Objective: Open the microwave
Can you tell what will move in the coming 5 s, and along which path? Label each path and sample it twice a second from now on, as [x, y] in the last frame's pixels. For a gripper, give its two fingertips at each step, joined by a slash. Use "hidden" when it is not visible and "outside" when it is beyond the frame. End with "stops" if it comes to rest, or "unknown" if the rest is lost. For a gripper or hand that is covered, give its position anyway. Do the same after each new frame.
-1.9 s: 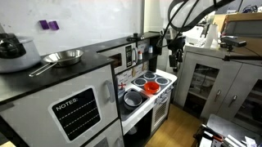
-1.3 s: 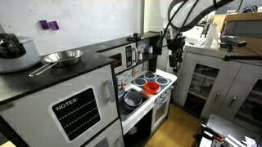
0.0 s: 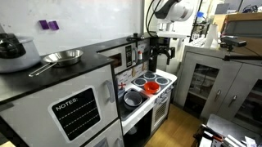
gripper: [167, 64]/[153, 64] [166, 65]/[152, 61] [158, 64]/[147, 57] [150, 62]/[142, 54] [150, 62]/[142, 54] [150, 62]/[142, 54] [150, 62]/[142, 54] [150, 62]/[142, 54] [150, 62]/[142, 54] [151, 61]/[143, 53] [159, 61]/[152, 52]

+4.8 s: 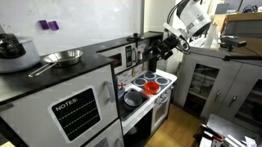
gripper: [156, 61]/[149, 53] [160, 58]/[152, 50] [155, 57]/[148, 48] [148, 60]/[141, 51] [145, 61]/[139, 53] [143, 62]/[137, 53] [143, 61]/[136, 53] [144, 63]/[137, 55] [147, 64]/[141, 56] [145, 61]/[143, 54] [143, 60]/[141, 52]

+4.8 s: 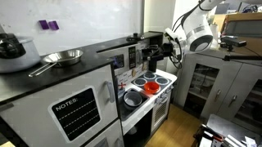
gray toy microwave door: [122, 61] [122, 61] [122, 61] [122, 61] [122, 61] [122, 61] [123, 62] [124, 62] [125, 64] [127, 66] [127, 67]
gripper: [143, 60]/[142, 53] [143, 60]/[141, 52] [145, 62]/[143, 55] [147, 62]/[146, 55] [142, 59]/[141, 52] [138, 60]/[134, 52] [141, 63]/[135, 56] [144, 66]/[136, 59] [149, 69]/[139, 62] [155, 71]/[144, 63] [156, 72]/[143, 63]

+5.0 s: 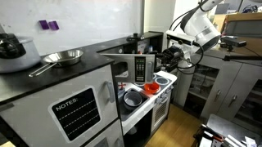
gray toy microwave door: [127, 67] [127, 68] [127, 69] [127, 70] [126, 72] [124, 74] [122, 75] [121, 76] stops
gripper: [156, 72]/[143, 63] [152, 72]/[139, 62] [149, 76]/[136, 67] [150, 78]/[135, 69] [151, 81]/[135, 72] [152, 83]/[134, 74] [151, 86]/[132, 77] [150, 89]/[130, 79] [156, 90]/[137, 80] [169, 90]/[152, 80] [178, 83]/[160, 75]

